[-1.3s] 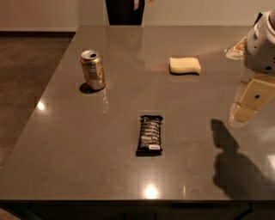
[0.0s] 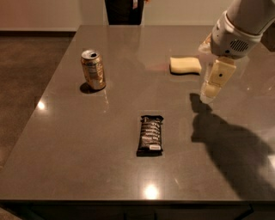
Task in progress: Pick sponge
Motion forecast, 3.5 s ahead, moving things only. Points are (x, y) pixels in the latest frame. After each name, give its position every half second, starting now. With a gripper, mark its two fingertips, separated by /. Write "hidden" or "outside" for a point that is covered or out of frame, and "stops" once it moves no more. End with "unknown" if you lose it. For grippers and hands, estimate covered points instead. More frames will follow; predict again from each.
yellow sponge: (185, 66) (185, 66) (185, 66) (185, 66) (185, 66) (184, 64) (183, 57) (181, 42)
robot gripper: (205, 101)/(200, 49) (190, 90)/(190, 49) (183, 84)/(186, 53) (181, 82)/(184, 55) (178, 79)/(182, 57) (179, 73)/(182, 58) (180, 64)/(182, 52) (178, 50)/(180, 38)

